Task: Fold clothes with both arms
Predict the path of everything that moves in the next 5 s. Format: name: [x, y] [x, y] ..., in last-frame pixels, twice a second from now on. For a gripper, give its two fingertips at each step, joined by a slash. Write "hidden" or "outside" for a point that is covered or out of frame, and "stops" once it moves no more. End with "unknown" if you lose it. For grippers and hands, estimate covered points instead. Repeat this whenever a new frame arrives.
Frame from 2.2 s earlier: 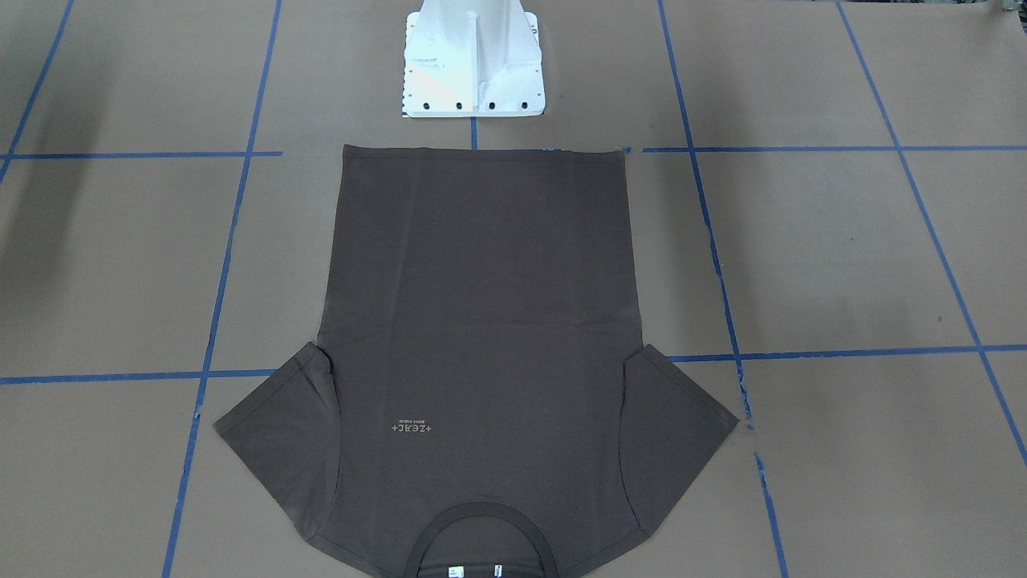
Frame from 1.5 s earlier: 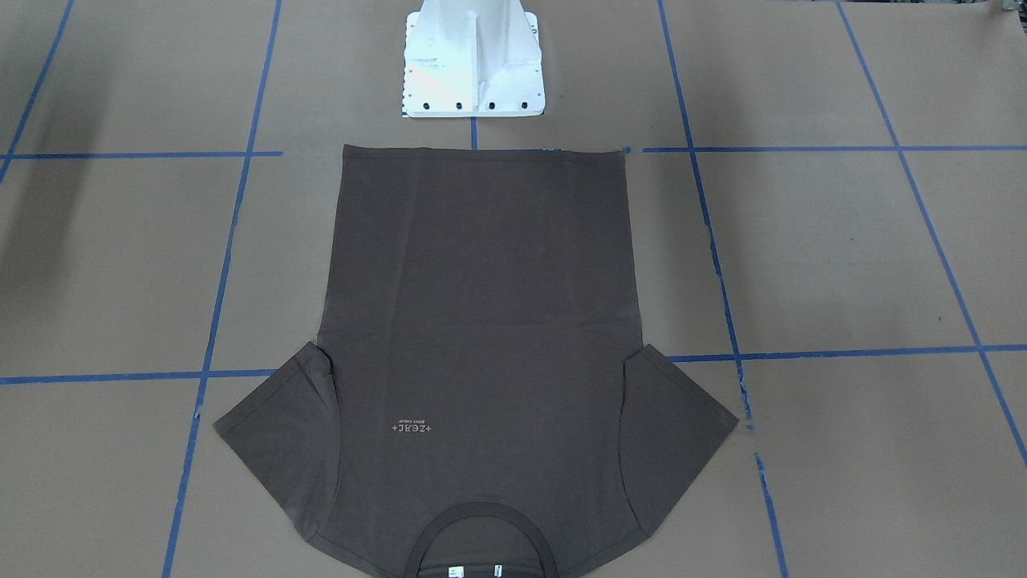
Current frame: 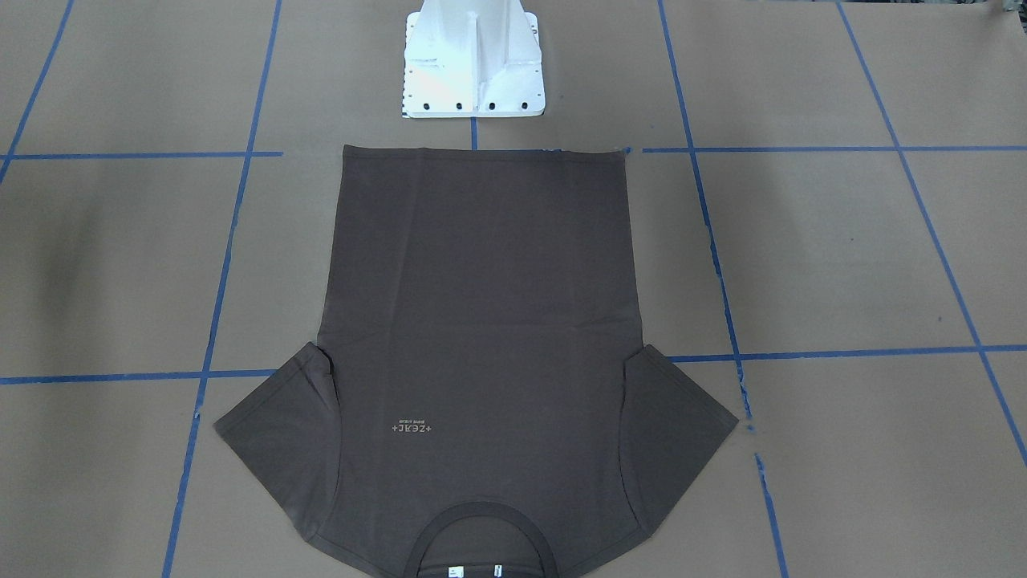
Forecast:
robot's right gripper: outside [129, 410]/[66, 416] [219, 433]/[184, 433] [246, 427]/[213, 427] [243, 430]/[210, 430] [243, 431]/[211, 431] [230, 432]/[227, 432] [253, 438]/[252, 437] [326, 426]/[325, 425] [358, 421]/[357, 421] [380, 427]/[357, 422]

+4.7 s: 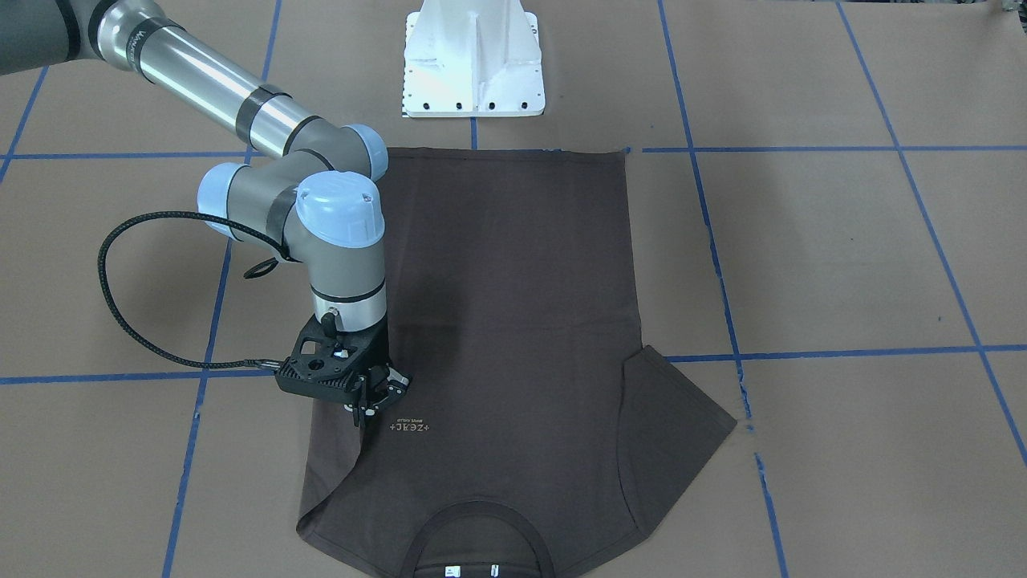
robot's left gripper: outside outside [971, 298]/[897, 263] [805, 369]/[749, 355] [749, 416]/[717, 413] [747, 431]/[719, 430] [738, 430]/[714, 430] [734, 427]/[710, 427] [721, 428]/[718, 428] [692, 432]/[691, 432] [610, 421]/[609, 421]
robot's right gripper: [365, 423]/[363, 422] [382, 431]/[340, 423] [277, 440]/[198, 440] [79, 412]/outside outside outside stops

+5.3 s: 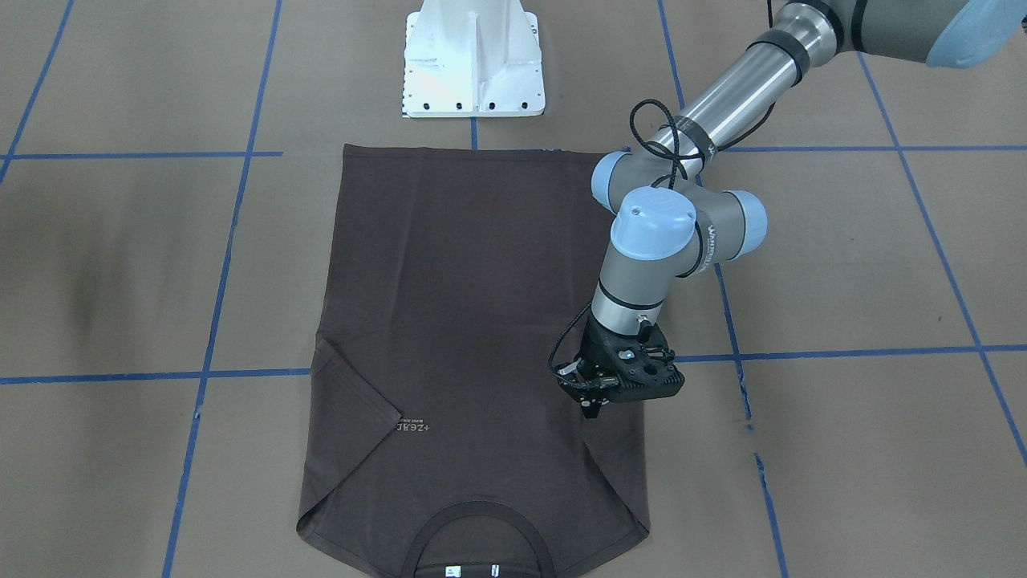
robot's left gripper: [590, 413]/[589, 414] [613, 408]/[572, 405] [644, 364]/[585, 351] [669, 299]/[613, 282] [679, 210]/[630, 197] [638, 171]/[609, 169] [633, 169]/[610, 169] [629, 168]/[606, 167] [624, 166]/[602, 166] [615, 164]/[604, 163] [608, 162]/[607, 162]
robot's right gripper: outside [9, 364]/outside [174, 310]/[105, 312] [306, 207]/[250, 205] [349, 135]/[302, 133] [344, 122]/[297, 120] stops

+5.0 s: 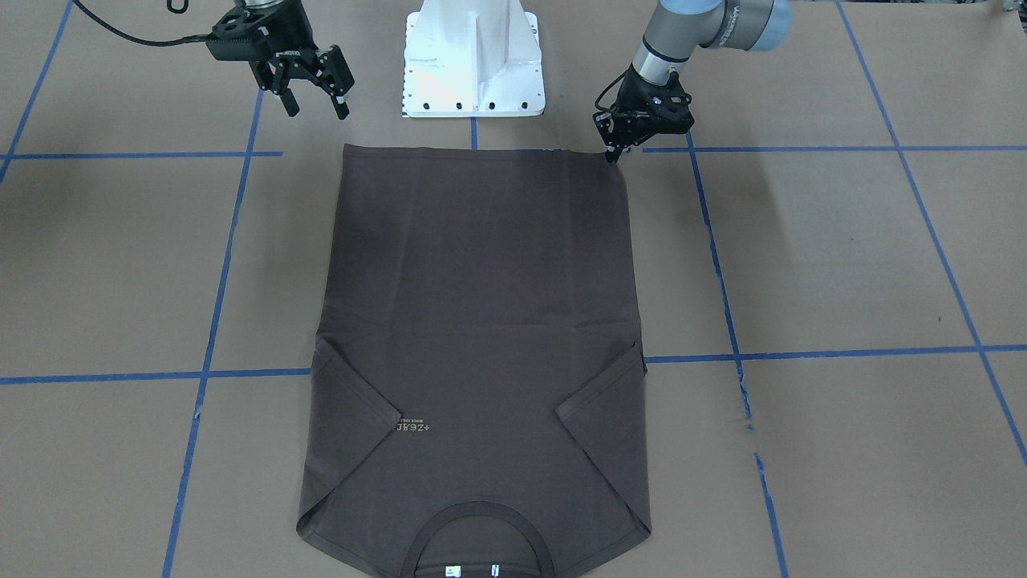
dark brown T-shirt: [478, 366] [478, 366] [478, 366] [478, 366] [478, 366] [478, 364] [479, 359] [480, 308] [481, 263] [484, 305] [488, 339]
robot's left gripper: [608, 162]/[608, 162] [601, 155]/[600, 155] [597, 149]/[596, 149] [595, 146]/[595, 146] [596, 146]/[595, 146] [596, 146]/[596, 146] [596, 144]/[595, 144] [591, 60]/[590, 59] [588, 46]/[587, 46] [626, 158]/[625, 158] [646, 265]/[644, 265]
robot's right gripper: [344, 119]/[299, 116] [356, 137]/[323, 130] [366, 151]/[336, 144] [362, 158]/[333, 150] [361, 157]/[335, 150] [354, 156]/[345, 153] [350, 154]/[349, 153] [329, 77]/[328, 77] [321, 61]/[319, 61] [329, 147]/[327, 147] [321, 262]/[320, 262]

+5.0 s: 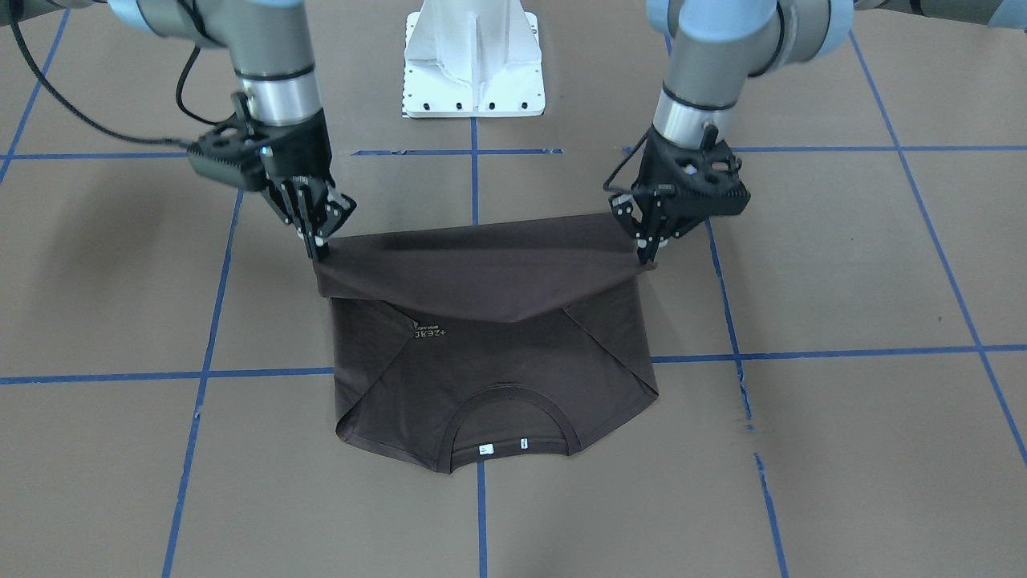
dark brown T-shirt: [488, 339] [489, 341] [489, 344] [489, 345] [489, 345] [489, 345] [489, 345] [489, 345] [492, 346] [520, 359] [561, 389]
robot's left gripper: [646, 261]/[644, 261] [651, 332]/[650, 332] [654, 373]/[653, 373] [671, 368]/[642, 366] [681, 279]/[626, 268] [648, 231]/[606, 225] [635, 229]/[610, 227] [632, 231]/[613, 230] [627, 233]/[626, 233] [677, 277]/[676, 277] [751, 406]/[750, 406]
robot's right gripper: [321, 258]/[320, 258] [319, 342]/[318, 341] [313, 376]/[312, 375] [320, 384]/[295, 375] [328, 366]/[269, 353] [325, 364]/[265, 352] stops

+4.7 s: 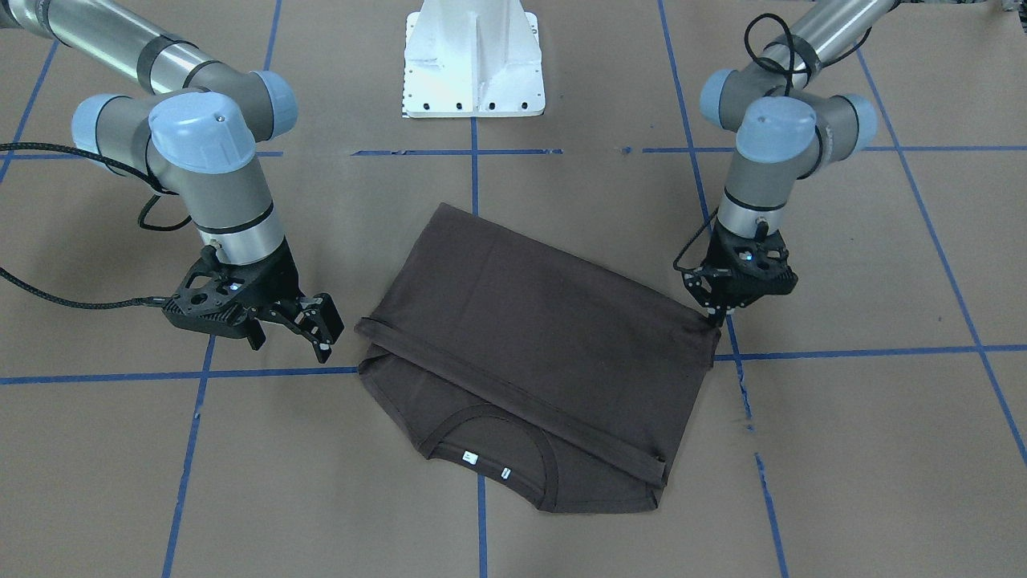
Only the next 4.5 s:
dark brown T-shirt: [536, 366] [578, 405] [591, 413] [600, 417] [605, 419] [605, 419] [605, 419] [605, 419] [605, 419] [594, 415]
robot's left gripper: [713, 322]/[712, 322] [768, 461]/[767, 461] [806, 505]/[789, 503] [825, 486]/[754, 470] [826, 478]/[756, 463] stops
robot's right gripper: [324, 358]/[264, 346] [326, 358]/[265, 346] [347, 352]/[290, 339] [429, 362]/[382, 346] [469, 366]/[430, 353] [472, 356]/[441, 346] [470, 351]/[443, 343] [459, 348]/[457, 347] [456, 346]/[456, 346] [467, 350]/[433, 341]

